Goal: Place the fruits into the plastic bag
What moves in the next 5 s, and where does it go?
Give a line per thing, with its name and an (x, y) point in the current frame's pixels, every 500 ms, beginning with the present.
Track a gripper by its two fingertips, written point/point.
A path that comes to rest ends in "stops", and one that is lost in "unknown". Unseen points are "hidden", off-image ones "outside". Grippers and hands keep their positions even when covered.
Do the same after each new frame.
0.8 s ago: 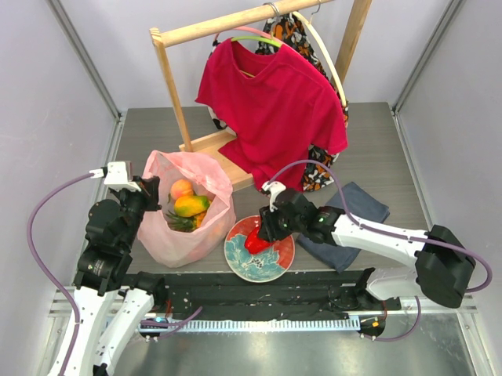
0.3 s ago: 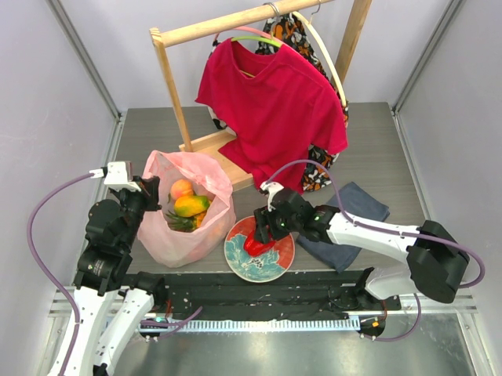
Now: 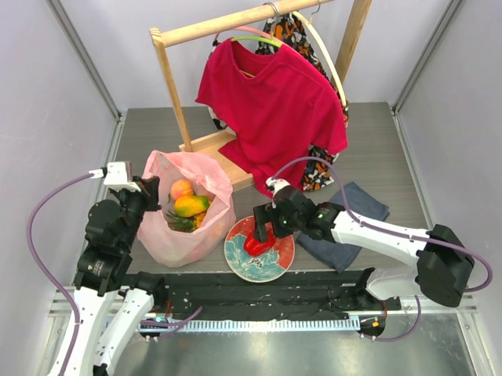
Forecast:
red bell pepper: (258, 243) (258, 243) (257, 243) (258, 238) (241, 222) (209, 199) (181, 201) (184, 213) (178, 220) stops
robot's right gripper: (255, 236)/(278, 227) (249, 244)/(275, 244) (248, 239)/(274, 243) (248, 235)/(267, 237) (245, 222)/(266, 220) (194, 198)/(213, 186) (175, 209)/(194, 196) (173, 215)/(196, 199) (177, 220)/(196, 201) (191, 199)/(212, 177) (207, 190)/(221, 176)

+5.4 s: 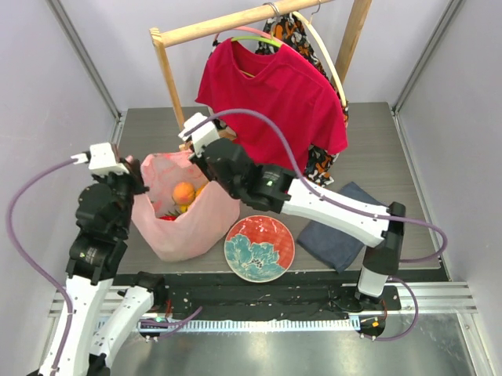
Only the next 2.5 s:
orange peach: (184, 193) (181, 183) (182, 188) stops
robot's left gripper: (135, 160)/(135, 160) (108, 138)/(109, 138) (136, 150)/(137, 149) (108, 158)/(145, 153) (88, 185)/(124, 176) (88, 195)/(121, 184)
robot's right gripper: (202, 152)/(203, 152) (201, 138)/(201, 138) (200, 159)/(204, 157) (200, 176)/(224, 158) (260, 160)/(290, 149) (306, 166)/(338, 166)

